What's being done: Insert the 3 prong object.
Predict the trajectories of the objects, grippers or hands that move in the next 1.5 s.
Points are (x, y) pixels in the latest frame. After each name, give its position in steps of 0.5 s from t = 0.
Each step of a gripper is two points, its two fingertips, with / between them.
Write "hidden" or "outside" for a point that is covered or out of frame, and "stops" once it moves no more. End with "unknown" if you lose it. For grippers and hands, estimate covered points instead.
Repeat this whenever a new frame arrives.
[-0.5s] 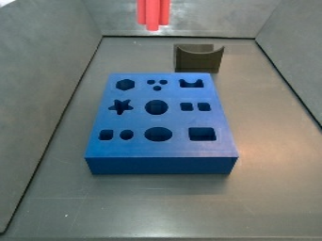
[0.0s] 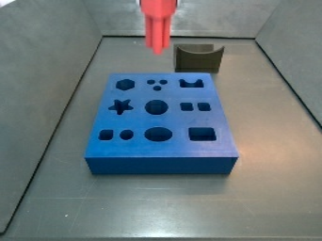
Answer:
red three-prong peg: (158, 19) (163, 46) (158, 56) (152, 61)
robot gripper: (139, 6)/(178, 6) (145, 41)/(181, 41) (141, 54)/(175, 53) (136, 59)/(169, 58)

